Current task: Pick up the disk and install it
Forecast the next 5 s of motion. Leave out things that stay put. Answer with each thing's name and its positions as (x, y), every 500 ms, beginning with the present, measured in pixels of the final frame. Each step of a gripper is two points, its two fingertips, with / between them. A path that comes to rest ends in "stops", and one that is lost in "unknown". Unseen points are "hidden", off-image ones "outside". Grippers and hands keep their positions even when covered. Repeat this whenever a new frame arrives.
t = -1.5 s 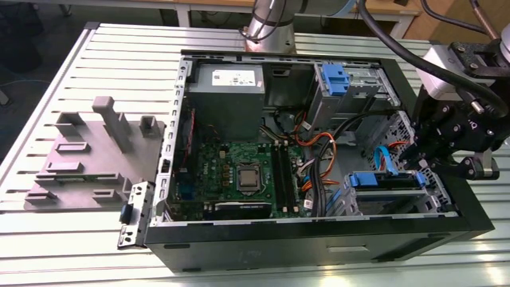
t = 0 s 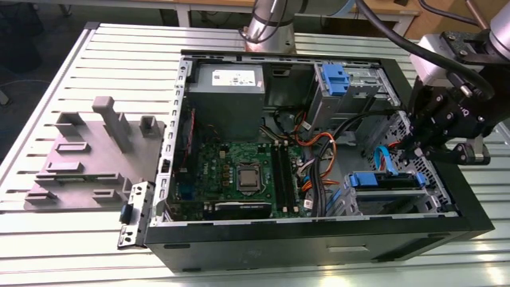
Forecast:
black robot gripper: (397, 147)/(402, 156) (398, 143)/(404, 152) (399, 138)/(406, 148) (400, 135)/(408, 145) (401, 133)/(410, 146) (401, 132)/(412, 147) (402, 130)/(414, 147) (402, 130)/(415, 148) (402, 132)/(414, 150) stops

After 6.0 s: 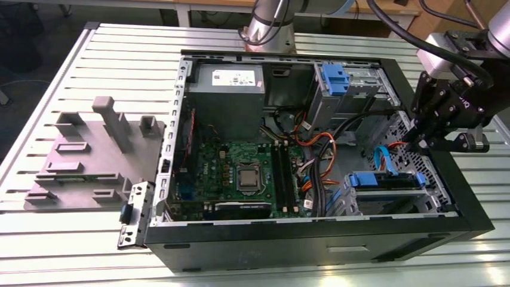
black SATA power connector: (413, 147) (412, 146) (410, 146) (407, 147) (406, 149) (405, 151) (405, 153) stops
black robot gripper: (402, 140)/(410, 147) (402, 141)/(408, 147) (401, 142)/(407, 148) (398, 143)/(404, 149) (398, 145)/(403, 151) (397, 146)/(402, 153) (397, 148)/(401, 154) stops

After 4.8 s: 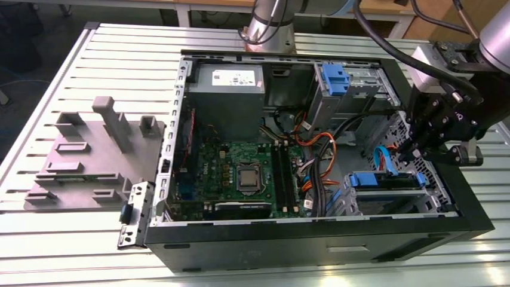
black SATA power connector: (405, 155) (406, 157) (407, 159) (408, 162) (410, 165) (411, 167) stops
black robot gripper: (397, 151)/(402, 157) (398, 152)/(403, 159) (399, 154)/(404, 161) (400, 157)/(405, 163) (402, 160)/(407, 166) (403, 162)/(408, 169) stops

